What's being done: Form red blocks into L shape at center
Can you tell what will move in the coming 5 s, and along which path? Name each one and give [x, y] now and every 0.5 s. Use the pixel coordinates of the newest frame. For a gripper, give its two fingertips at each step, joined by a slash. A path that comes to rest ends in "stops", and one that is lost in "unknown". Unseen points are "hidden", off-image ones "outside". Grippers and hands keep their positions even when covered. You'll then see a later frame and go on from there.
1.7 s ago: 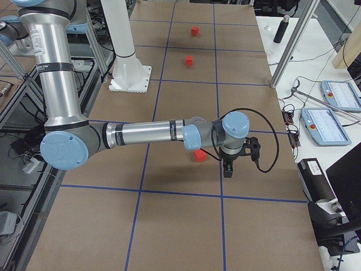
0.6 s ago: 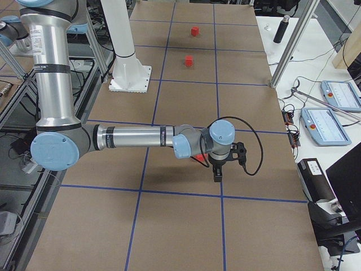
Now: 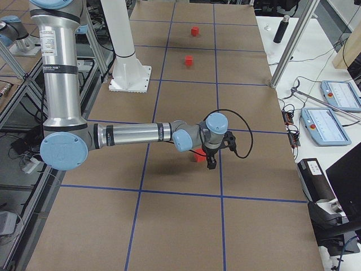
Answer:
red block: [200, 155] [200, 155] [200, 155] [200, 155] [200, 140] [200, 124] [198, 101] [195, 80] stops
robot's right gripper: [205, 150]/[209, 166] [199, 147]/[205, 162] [197, 145]/[203, 160] [195, 146]/[201, 160] [197, 149]/[203, 161] [200, 134]/[203, 141] [198, 93]/[198, 100] [196, 74]/[194, 79] [197, 73]/[196, 79] [198, 76]/[197, 81] [198, 76]/[197, 81]

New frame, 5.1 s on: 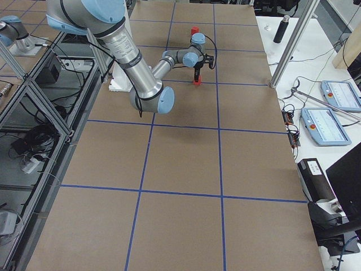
robot's left gripper: outside/[200, 3] [200, 2]/[199, 4] [198, 16]/[198, 18] [192, 38]/[193, 41] [188, 51]/[188, 54] [187, 54]/[187, 59] [187, 57]/[186, 62] [187, 59]/[187, 63] [191, 60]/[191, 64] [202, 70]/[202, 75] [209, 70]/[209, 75]
robot's right gripper: [198, 75]/[197, 82] [199, 71]/[198, 80] [202, 77]/[200, 88] [204, 95]/[202, 107] [204, 98]/[203, 110] [204, 98]/[203, 110] [204, 99]/[203, 111] stops

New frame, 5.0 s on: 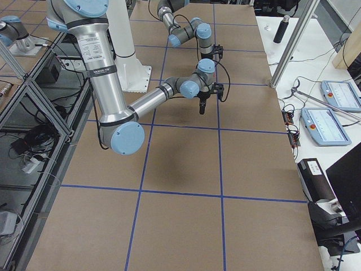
robot's left gripper: [209, 70]/[208, 75] [212, 75]/[211, 80] [209, 79]/[208, 84] [207, 79]/[206, 85] [205, 80]/[204, 85] [203, 80]/[203, 85] [203, 80]/[203, 85] [203, 79]/[202, 84] stops
robot's right gripper: [203, 102]/[202, 113] [202, 107]/[202, 120] [203, 111]/[203, 123] stops

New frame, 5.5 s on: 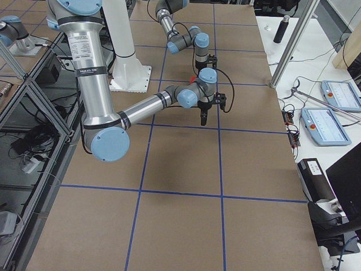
robot's left gripper: [200, 78]/[200, 83] [200, 79]/[199, 84] [199, 79]/[199, 84] [199, 78]/[199, 85] [201, 74]/[200, 82] [203, 53]/[202, 59] [203, 28]/[201, 34] [203, 20]/[199, 25] [202, 21]/[197, 26] [200, 22]/[195, 27] [197, 27]/[193, 32]

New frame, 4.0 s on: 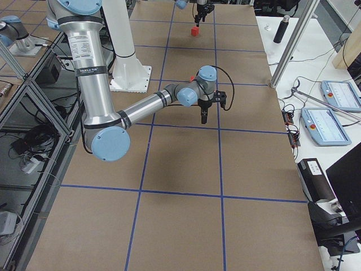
red block: [195, 31] [195, 31] [195, 31] [195, 31] [196, 37] [197, 44] [198, 54] [200, 66] [200, 69] stops
robot's left gripper: [202, 21]/[197, 26] [200, 22]/[195, 27] [197, 27]/[193, 32] [196, 29]/[192, 33] [197, 32]/[195, 35] [198, 39]/[199, 43] [196, 59]/[200, 63] [197, 68]/[204, 70] [198, 69]/[204, 70] [196, 71]/[203, 71] [196, 72]/[203, 73]

